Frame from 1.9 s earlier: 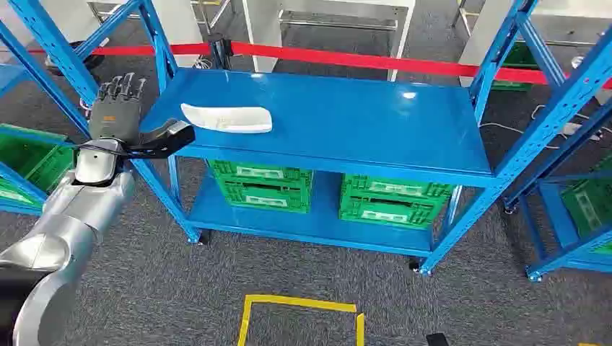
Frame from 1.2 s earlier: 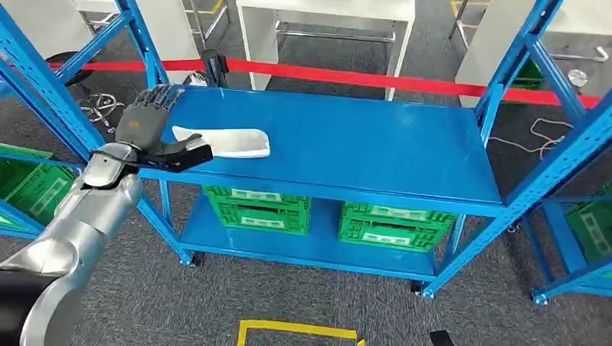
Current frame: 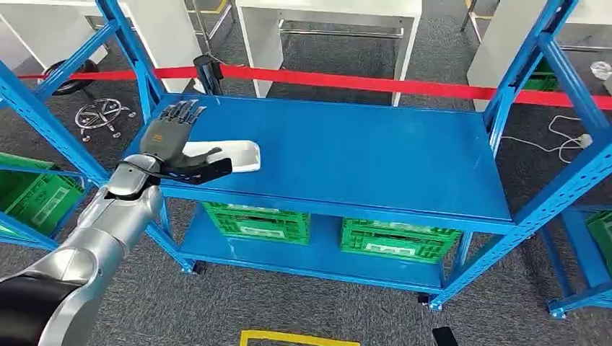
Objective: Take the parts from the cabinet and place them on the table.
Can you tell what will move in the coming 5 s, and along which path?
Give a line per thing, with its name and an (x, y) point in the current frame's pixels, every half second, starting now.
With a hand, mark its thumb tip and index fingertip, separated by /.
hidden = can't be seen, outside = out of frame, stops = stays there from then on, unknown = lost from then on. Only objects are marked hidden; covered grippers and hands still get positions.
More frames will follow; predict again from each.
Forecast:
white curved plastic part: (212, 156) (225, 162) (225, 162) (225, 162) (225, 162) (225, 162) (225, 162) (225, 162) (224, 164) (221, 171) (212, 177)
left robot hand: (221, 149)/(205, 107) (222, 153)/(207, 111) (216, 188)/(226, 146) (209, 209)/(223, 158) (229, 200)/(238, 152) (232, 195)/(240, 146) (235, 191)/(242, 141) (234, 194)/(241, 145) (232, 196)/(242, 154) (230, 197)/(236, 177) (231, 191)/(234, 176)

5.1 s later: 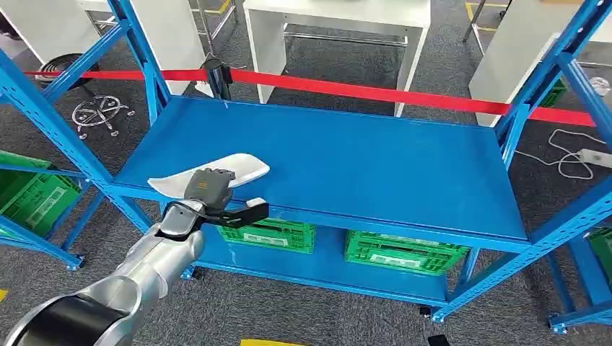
white curved plastic part: (210, 178) (209, 177) (233, 143) (257, 110) (271, 90) (271, 90) (268, 87) (265, 83) (264, 86) (274, 84) (278, 87)
left robot hand: (231, 189)/(234, 175) (230, 187)/(234, 172) (250, 157)/(253, 142) (270, 127)/(272, 111) (282, 108)/(283, 92) (281, 107)/(283, 91) (279, 104)/(281, 88) (276, 101)/(278, 85) (276, 103)/(278, 87) (285, 102)/(287, 85) (289, 105)/(291, 87)

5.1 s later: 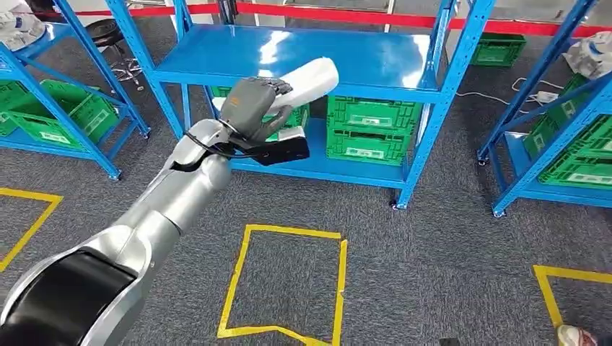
white curved plastic part: (278, 88) (272, 90) (267, 90) (262, 85) (260, 75) (255, 66) (246, 58) (223, 55) (208, 51) (199, 53) (197, 55)
left robot hand: (290, 105)/(292, 88) (283, 106)/(285, 88) (277, 106)/(279, 88) (272, 100)/(274, 81) (269, 90)/(270, 70) (263, 80)/(264, 59) (254, 71)/(255, 50) (233, 67)/(234, 47) (220, 63)/(219, 42) (211, 66)/(210, 45) (210, 68)/(209, 48)

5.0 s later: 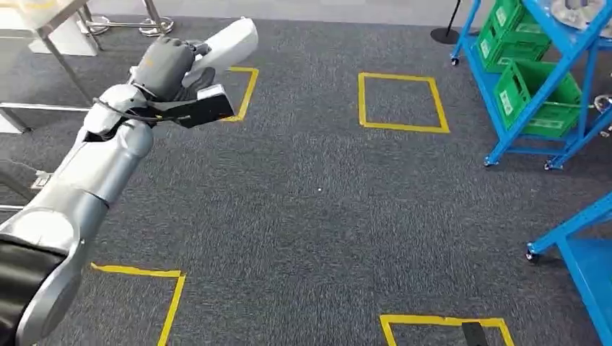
white curved plastic part: (197, 55) (208, 64) (207, 61) (204, 66) (204, 62) (205, 57) (208, 59) (211, 63) (215, 66) (220, 65) (225, 65)
left robot hand: (210, 68)/(209, 48) (220, 79)/(219, 59) (220, 75)/(219, 54) (216, 80)/(215, 60) (217, 76)/(217, 55) (218, 71)/(219, 50) (221, 73)/(222, 52) (224, 77)/(226, 56) (227, 80)/(229, 59) (232, 80)/(234, 59) (236, 79)/(238, 58)
human hand (standing bystander) on the left: outside outside outside outside outside (21, 42)/(21, 49) (35, 40)/(35, 46) (51, 37)/(53, 43) (64, 35)/(65, 40) (57, 33)/(58, 38) (50, 31)/(50, 36)

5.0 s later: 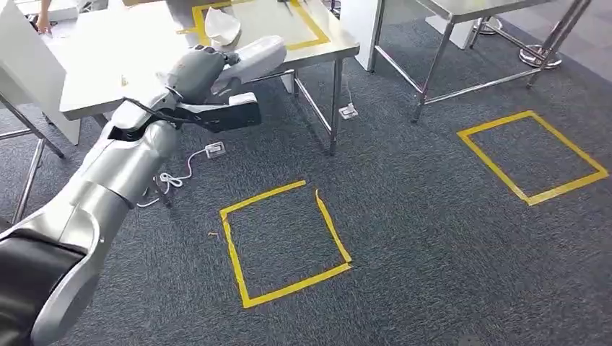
white curved plastic part: (225, 65) (210, 67) (198, 74) (181, 73) (180, 76) (184, 74) (157, 87) (131, 100) (108, 110) (98, 115) (94, 127)
left robot hand: (236, 79)/(238, 58) (223, 81)/(225, 60) (212, 87)/(214, 67) (195, 85)/(197, 65) (193, 87)/(195, 67) (198, 85)/(200, 65) (173, 96)/(175, 77) (149, 108)/(149, 89) (128, 117)/(128, 99) (122, 120)/(121, 102) (117, 131)/(116, 114)
human hand (standing bystander) on the left: (50, 31)/(50, 36) (58, 28)/(58, 34) (63, 39)/(63, 45) (63, 38)/(62, 44) (62, 55)/(60, 60) (58, 55)/(56, 61) (54, 63)/(51, 69) (49, 70)/(45, 76) (45, 75)/(40, 81) (45, 71)/(39, 77) (40, 78)/(36, 84)

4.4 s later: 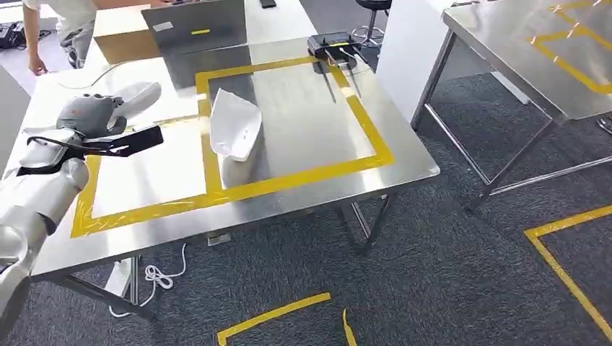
white curved plastic part: (98, 113) (95, 124) (91, 136) (111, 144) (131, 153) (139, 149) (145, 141) (150, 130) (155, 119) (151, 114) (175, 93)
left robot hand: (122, 118)/(122, 99) (118, 129)/(117, 111) (114, 141)/(112, 123) (122, 142)/(117, 109) (130, 144)/(122, 96) (132, 146)/(128, 92) (133, 147)/(133, 91) (146, 148)/(146, 93) (159, 149)/(160, 96) (167, 150)/(173, 97) (203, 144)/(212, 92)
human hand (standing bystander) on the left: (46, 70)/(40, 75) (41, 76)/(37, 82) (36, 83)/(33, 89) (28, 91)/(24, 97) (20, 99)/(15, 105) (19, 97)/(15, 104) (20, 93)/(16, 99) (23, 85)/(19, 91) (26, 76)/(21, 83) (37, 79)/(38, 87) (45, 64)/(40, 70)
human hand (seated bystander) on the left: outside outside (171, 7)/(171, 15) (172, 10)/(174, 19) (174, 13)/(176, 23) (174, 13)/(178, 22) (175, 11)/(179, 20) (175, 6)/(178, 12) (174, 0)/(178, 5) (180, 0)/(183, 4) outside

